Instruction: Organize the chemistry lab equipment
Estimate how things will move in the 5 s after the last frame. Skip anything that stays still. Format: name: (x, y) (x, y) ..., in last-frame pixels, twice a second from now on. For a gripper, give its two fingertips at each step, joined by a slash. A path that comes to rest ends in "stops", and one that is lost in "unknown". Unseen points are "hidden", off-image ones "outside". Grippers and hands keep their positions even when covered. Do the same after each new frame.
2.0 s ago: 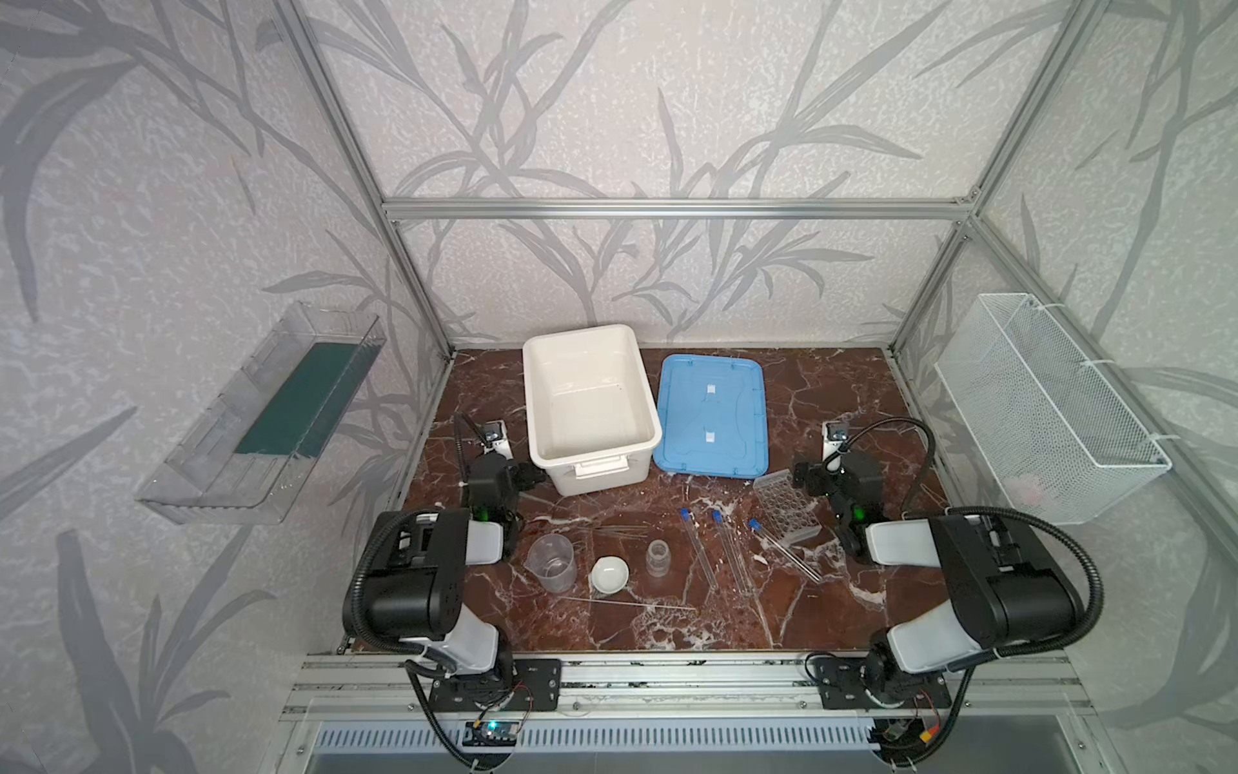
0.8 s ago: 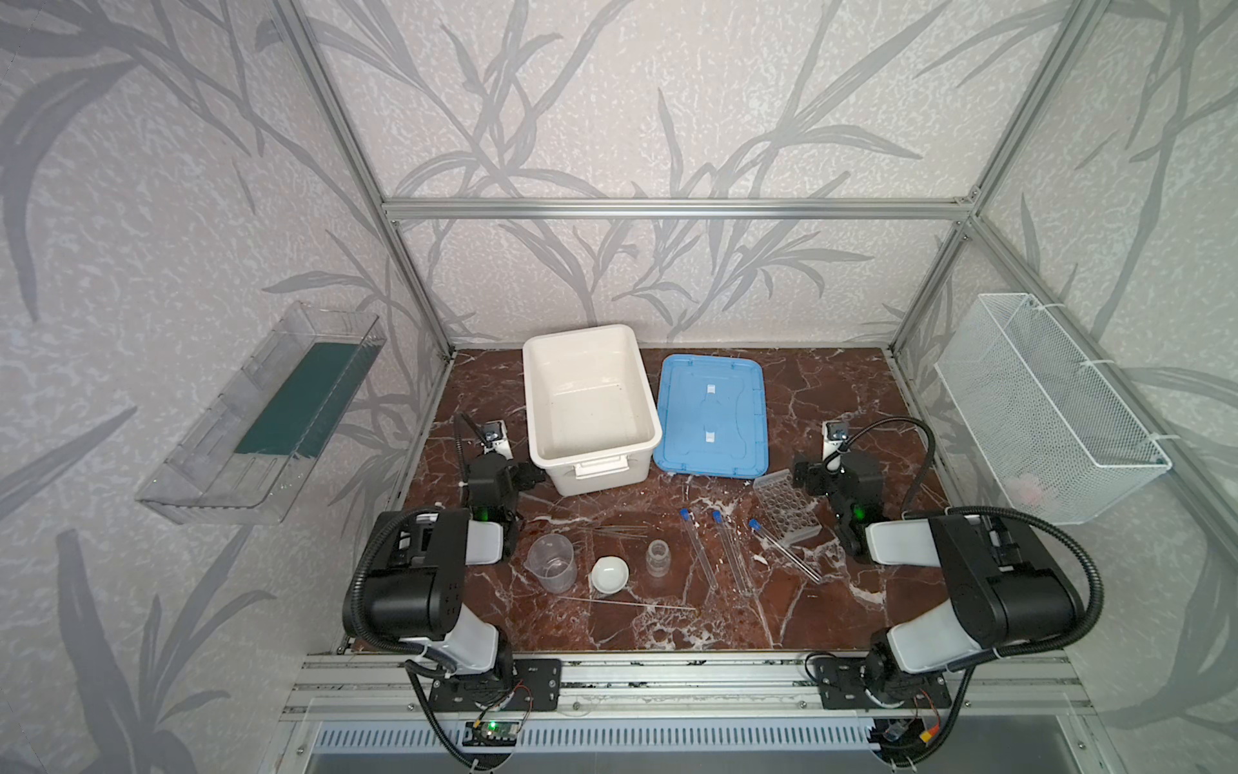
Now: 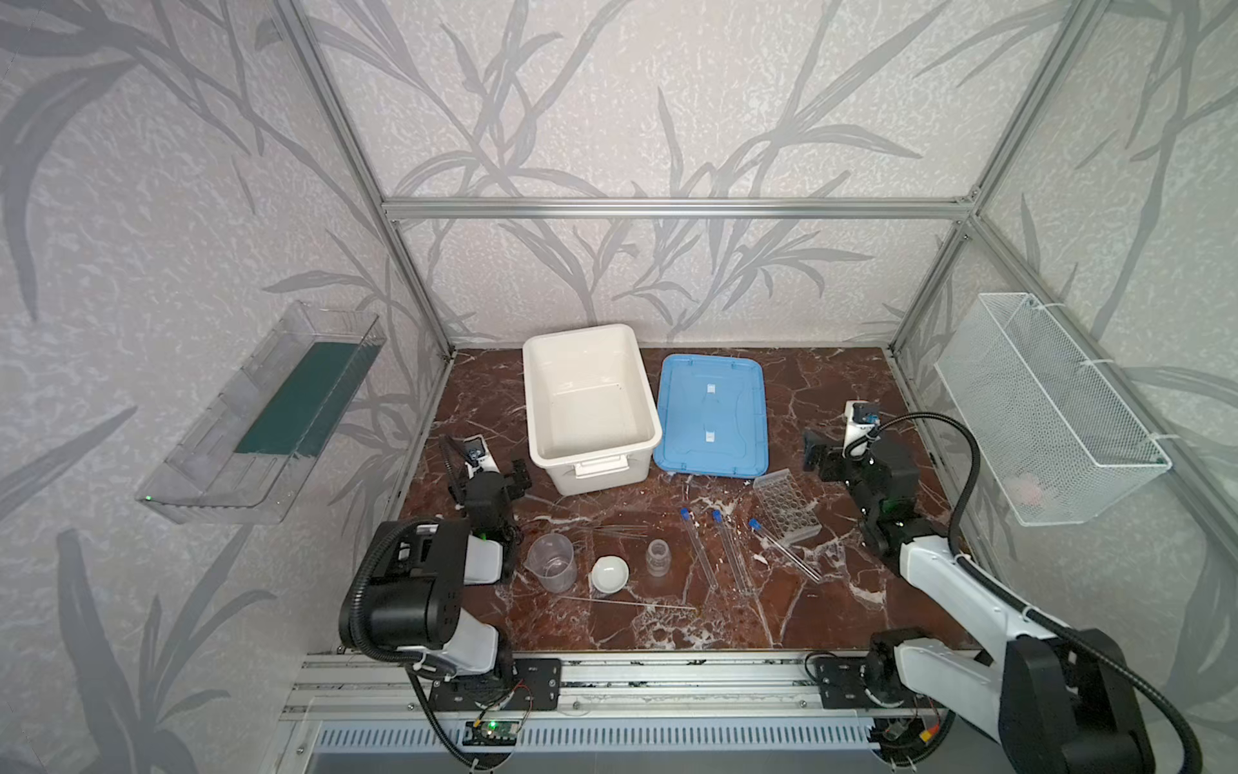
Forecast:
left gripper: (515, 461)/(530, 470) (492, 427)/(514, 446) (543, 392)/(563, 425) (692, 441)/(689, 483) (741, 529)/(727, 548) (722, 540)/(693, 550) (718, 545)/(692, 551) (715, 546)/(691, 551) (714, 546)/(691, 551) stops
right gripper: (805, 461)/(809, 435) (802, 477)/(802, 450) (802, 474)/(796, 442) (801, 486)/(785, 454) (801, 497)/(783, 468) stops

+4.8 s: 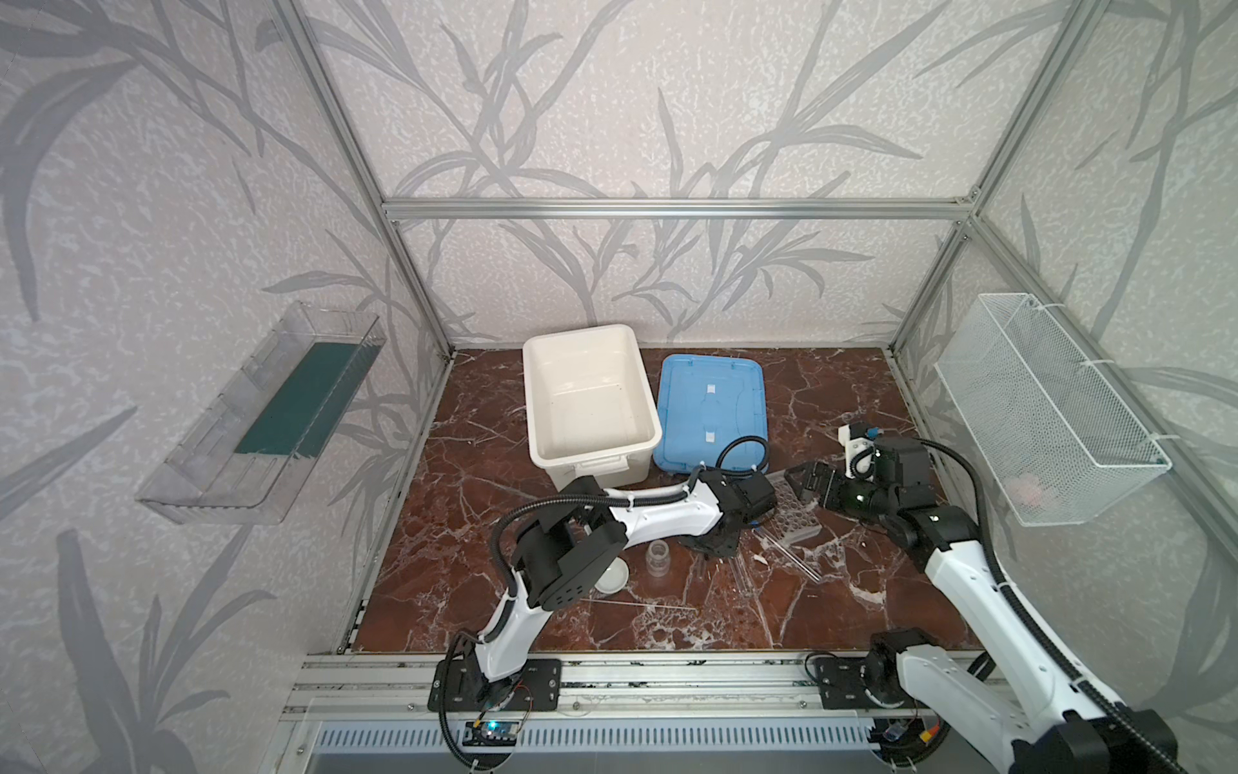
blue-capped test tube: (700, 550) (700, 550) (694, 539) (714, 508) (729, 501) (733, 501) (736, 500) (776, 470) (794, 463) (795, 468) (797, 473)
left gripper: (710, 551)/(693, 555) (707, 556)/(696, 559) (700, 542)/(690, 544) (717, 522)/(709, 532) (729, 520)/(722, 533) (733, 519)/(725, 534) (752, 511)/(741, 542) (772, 484)/(763, 522) (779, 483)/(771, 521) stops
right gripper: (801, 499)/(783, 472) (801, 499)/(783, 472) (799, 499)/(782, 471) (777, 487)/(757, 462) (753, 479)/(738, 462) (747, 472)/(738, 462) (748, 467)/(740, 459) (786, 448)/(780, 438) (799, 440)/(795, 430) (800, 447)/(795, 437) (801, 453)/(795, 444)

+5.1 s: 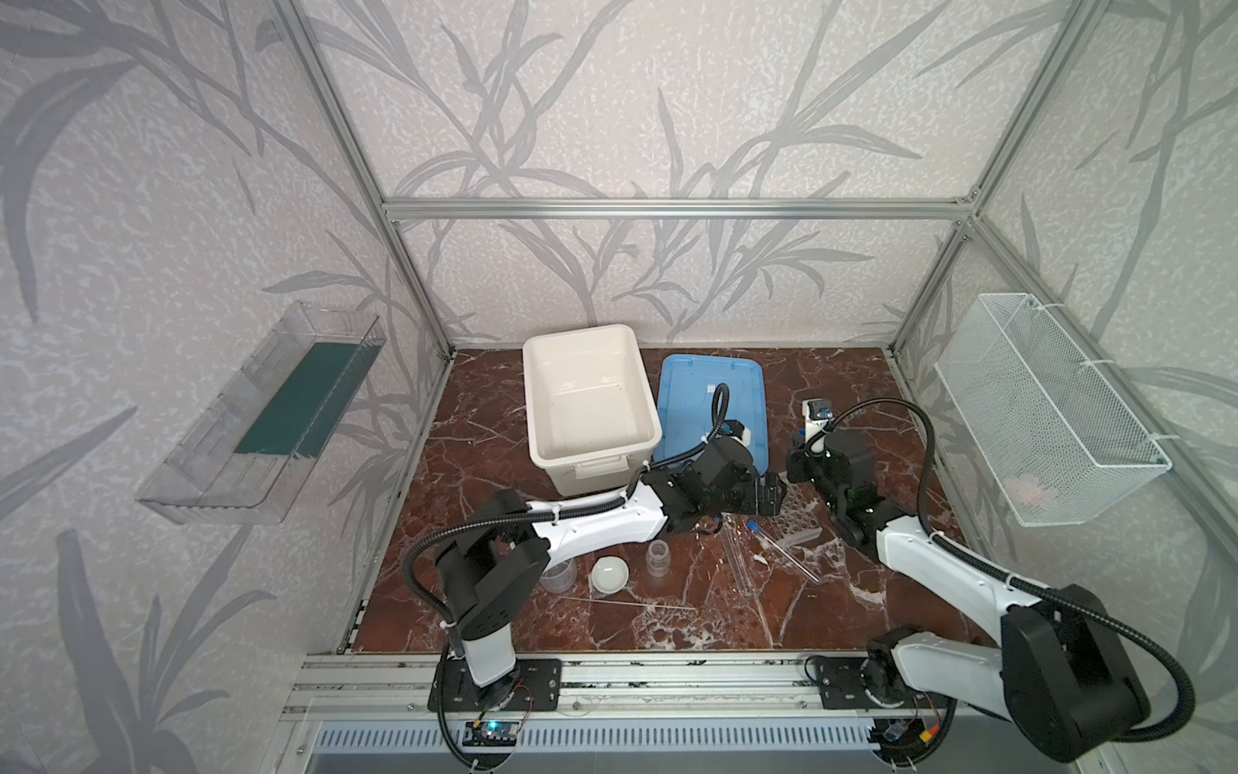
blue-capped test tube: (733, 553) (733, 553) (733, 553) (733, 553) (733, 553) (733, 553) (733, 553) (733, 553) hidden hidden (735, 521)
left gripper: (785, 480)/(778, 515) (776, 492)/(769, 526) (766, 505)/(760, 538) (766, 533)/(745, 550) (759, 568)/(721, 564) (755, 573)/(716, 565) (750, 567)/(716, 559) (744, 562)/(717, 556) (741, 575)/(727, 571) (735, 572)/(723, 569) (729, 566)/(720, 570)
right gripper: (801, 455)/(795, 445) (803, 468)/(797, 450) (804, 481)/(799, 456) (810, 513)/(801, 479) (817, 537)/(807, 502) (818, 543)/(809, 509) (818, 544)/(809, 509) (818, 544)/(809, 509) (817, 544)/(805, 510) (815, 545)/(803, 511) (810, 542)/(794, 508)

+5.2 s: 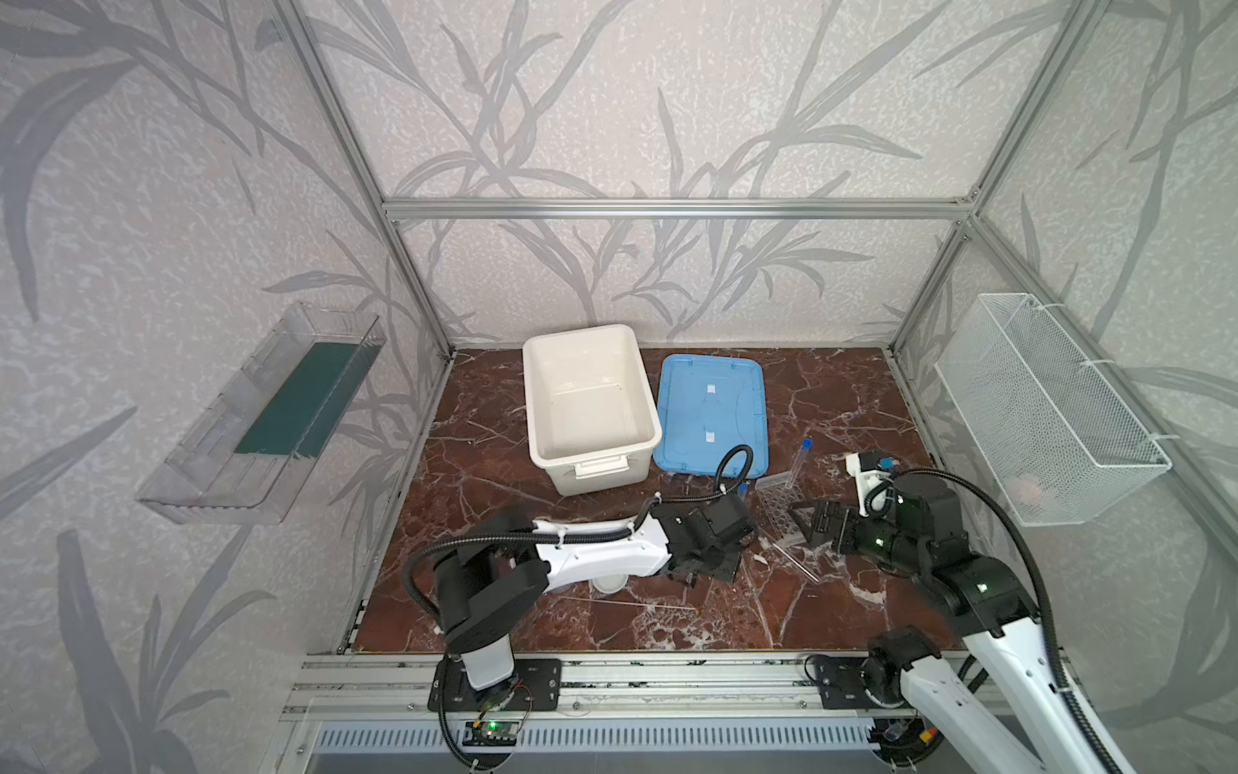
blue-capped test tube: (735, 521) (739, 511) (745, 513) (750, 515) (774, 505) (798, 492) (811, 482) (809, 486) stops
left gripper: (727, 563)/(720, 571) (729, 555)/(722, 571) (736, 554)/(727, 572) (745, 554)/(732, 577) (776, 545)/(757, 579) (791, 535)/(775, 572) (792, 530)/(780, 569) (795, 528)/(783, 567) (794, 529)/(783, 567) (789, 531)/(778, 569) (779, 535)/(768, 567)
right gripper: (809, 540)/(789, 507) (787, 513)/(764, 486) (778, 501)/(760, 480) (769, 490)/(757, 476) (789, 476)/(782, 467) (811, 466)/(805, 457) (820, 461)/(816, 451) (818, 465)/(815, 455) (814, 472)/(812, 459) (811, 484)/(812, 465) (814, 505)/(815, 480)

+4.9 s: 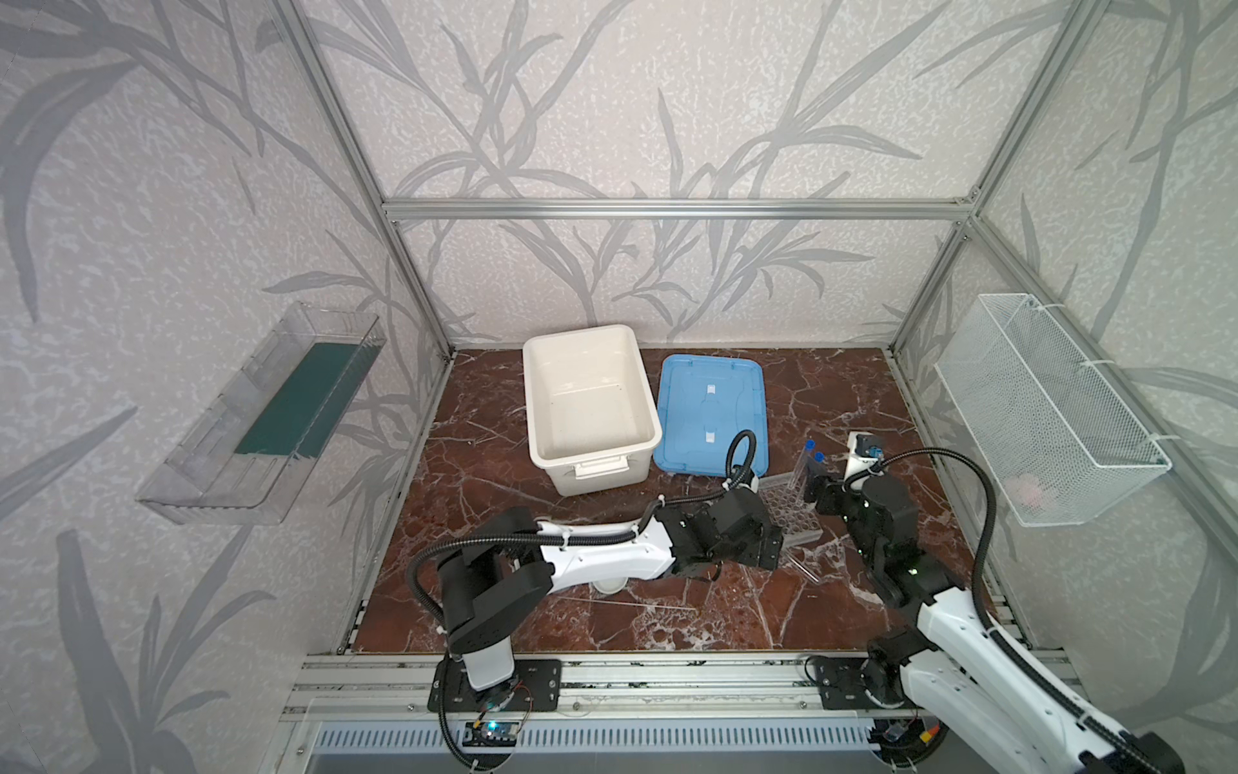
blue-capped test tube: (785, 551) (785, 551) (785, 551) (785, 551) (785, 551) (785, 551) (773, 550) (756, 552) (746, 555) stops
left gripper: (781, 534)/(772, 569) (770, 540)/(754, 559) (767, 538)/(736, 547) (772, 544)/(743, 551) (770, 542)/(744, 551) (768, 542)/(748, 551) (761, 543)/(747, 551) (752, 542)/(741, 548) (746, 539)/(733, 543) stops
right gripper: (811, 499)/(812, 476) (826, 526)/(828, 495) (846, 535)/(848, 500) (859, 544)/(863, 503) stops

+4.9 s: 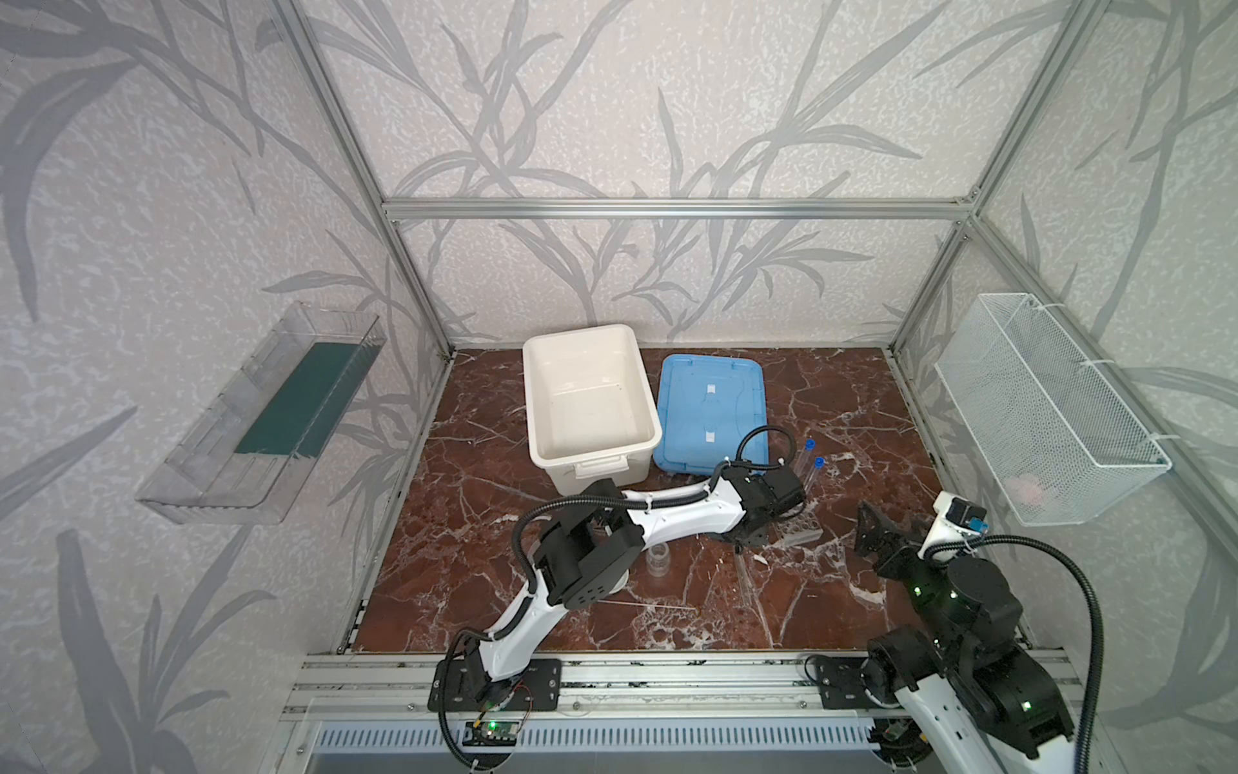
left gripper: (752, 536)/(731, 542) (766, 565)/(731, 561) (766, 581)/(734, 573) (762, 586)/(737, 579) (753, 586)/(737, 581) (743, 583)/(732, 580) (738, 573)/(729, 578) (740, 568)/(732, 580) (741, 565)/(733, 580) (745, 563)/(735, 581) (774, 559)/(754, 592)
right gripper: (859, 546)/(863, 505) (857, 546)/(861, 505) (854, 545)/(858, 505) (847, 544)/(849, 505) (847, 544)/(849, 505) (838, 543)/(837, 505) (810, 538)/(796, 503) (782, 530)/(763, 500) (760, 516)/(749, 499) (757, 507)/(749, 497) (762, 505)/(754, 495)

